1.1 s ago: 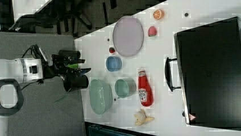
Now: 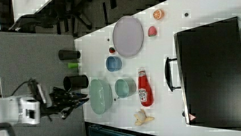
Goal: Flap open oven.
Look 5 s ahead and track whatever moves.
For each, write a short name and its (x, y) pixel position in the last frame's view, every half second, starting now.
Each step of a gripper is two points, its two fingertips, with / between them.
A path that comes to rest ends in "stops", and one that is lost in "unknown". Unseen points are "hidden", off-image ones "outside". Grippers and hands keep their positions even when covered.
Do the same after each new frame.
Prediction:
oven door with black handle: (178, 74) (178, 74) (178, 74) (178, 74) (178, 74) (178, 74) (177, 74) (174, 74) (171, 73) stops
black robot gripper: (87, 95)/(89, 99) (110, 90)/(110, 93) (132, 84)/(132, 87) (153, 80)/(152, 82) (164, 80)/(163, 82) (176, 80)/(175, 82) (176, 77)/(175, 79) (171, 75)/(170, 76) (164, 72)/(164, 74) (163, 74)/(163, 75) (163, 75)/(163, 77)

